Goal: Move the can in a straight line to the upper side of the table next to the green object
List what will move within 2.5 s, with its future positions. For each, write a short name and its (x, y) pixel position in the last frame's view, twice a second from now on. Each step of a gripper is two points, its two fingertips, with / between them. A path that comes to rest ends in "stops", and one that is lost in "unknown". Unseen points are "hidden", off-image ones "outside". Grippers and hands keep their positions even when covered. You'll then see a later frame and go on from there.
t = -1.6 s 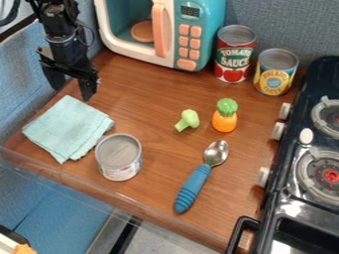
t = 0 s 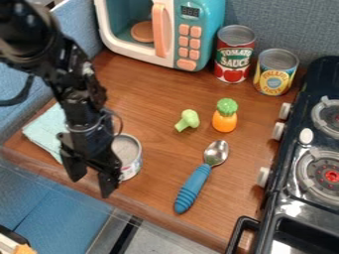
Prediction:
short silver tuna can: (119, 157) (124, 145) (135, 124) (145, 109) (151, 100) (157, 92)
black robot gripper: (76, 181)/(105, 197) (89, 161)/(119, 175) (106, 137)/(136, 148) (114, 122)/(144, 133) (116, 109)/(145, 121) (118, 99)/(146, 110)

